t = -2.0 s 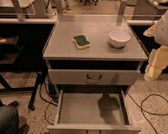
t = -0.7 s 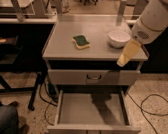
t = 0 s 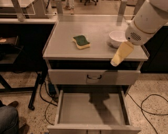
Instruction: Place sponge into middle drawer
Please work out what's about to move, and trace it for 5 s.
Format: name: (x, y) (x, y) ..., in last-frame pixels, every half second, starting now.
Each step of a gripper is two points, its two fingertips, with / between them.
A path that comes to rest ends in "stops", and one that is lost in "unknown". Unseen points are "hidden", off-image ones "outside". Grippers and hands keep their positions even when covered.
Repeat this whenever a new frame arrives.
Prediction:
robot gripper: (113, 64)/(132, 33) (101, 54)/(123, 29) (96, 50)/(119, 28) (86, 46)/(111, 27) (77, 43)/(102, 26) (73, 43)/(99, 28) (68, 43)/(93, 30) (69, 46)/(94, 36) (71, 48)/(95, 40) (75, 46)/(91, 40) (77, 45)/(90, 40)

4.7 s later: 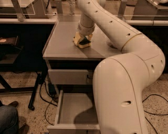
green and yellow sponge: (82, 42) (83, 41) (85, 41) (86, 41) (87, 40) (88, 39) (88, 42) (89, 47) (90, 51) (91, 61) (91, 72)
robot gripper: (76, 45)/(90, 40) (78, 45)/(90, 40) (80, 44)/(90, 40) (82, 44)/(90, 40) (83, 43)/(91, 40) (84, 43)/(92, 39) (84, 46)/(93, 42) (84, 51)/(93, 47) (84, 56)/(94, 51) (84, 66)/(95, 62) (85, 76)/(97, 72)

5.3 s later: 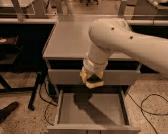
green and yellow sponge: (92, 79) (93, 93) (93, 99) (96, 112) (98, 120) (97, 120) (93, 118) (89, 116) (87, 115) (87, 116) (87, 117)
robot gripper: (85, 82)/(97, 79) (86, 96)/(99, 93) (86, 102)/(99, 99) (88, 114)/(103, 113) (91, 121)/(105, 122) (90, 121)/(104, 122) (86, 118)/(99, 120) (82, 116)/(94, 118) (81, 115)/(92, 118) (81, 115)/(92, 119) (81, 115)/(92, 119)

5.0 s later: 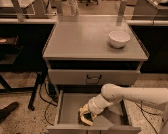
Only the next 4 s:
green and yellow sponge: (87, 117) (88, 115) (88, 112) (88, 110) (87, 112) (88, 114) (87, 113) (86, 113) (85, 113)
robot gripper: (81, 115)/(92, 119) (82, 113)/(93, 117) (83, 111)/(93, 115) (82, 108)/(93, 113) (82, 110)/(93, 115) (82, 111)/(93, 117) (81, 111)/(92, 116) (80, 110)/(90, 116) (79, 109)/(89, 116)

